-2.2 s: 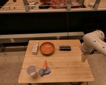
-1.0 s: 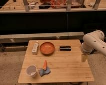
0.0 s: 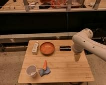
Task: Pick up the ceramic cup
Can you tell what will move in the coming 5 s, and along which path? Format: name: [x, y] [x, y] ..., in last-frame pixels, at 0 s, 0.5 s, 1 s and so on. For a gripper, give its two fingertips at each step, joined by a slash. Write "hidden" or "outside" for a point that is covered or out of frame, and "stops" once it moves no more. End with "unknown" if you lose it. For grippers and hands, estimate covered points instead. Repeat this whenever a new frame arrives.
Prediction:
robot's right gripper: [76, 61]/[71, 49] [72, 61]/[66, 49] [68, 62]/[60, 51] [63, 62]/[54, 52] [57, 62]/[48, 52] [52, 62]/[43, 53] [49, 63]/[39, 54] [47, 64]/[37, 55] [46, 65]/[35, 57] [46, 67]/[34, 59] [46, 68]/[33, 60]

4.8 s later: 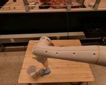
robot's right gripper: [46, 67]/[34, 60] [46, 68]/[33, 61] [46, 68]/[33, 63] [46, 69]/[33, 65] [45, 69]/[32, 66] [45, 70]/[31, 67] [44, 71]/[31, 68] [44, 72]/[32, 70] [44, 72]/[31, 70] [43, 72]/[31, 70] [42, 72]/[31, 71]

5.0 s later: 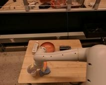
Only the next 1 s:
robot's right gripper: [42, 72]/[31, 71] [42, 73]/[32, 71] [38, 72]/[36, 72]

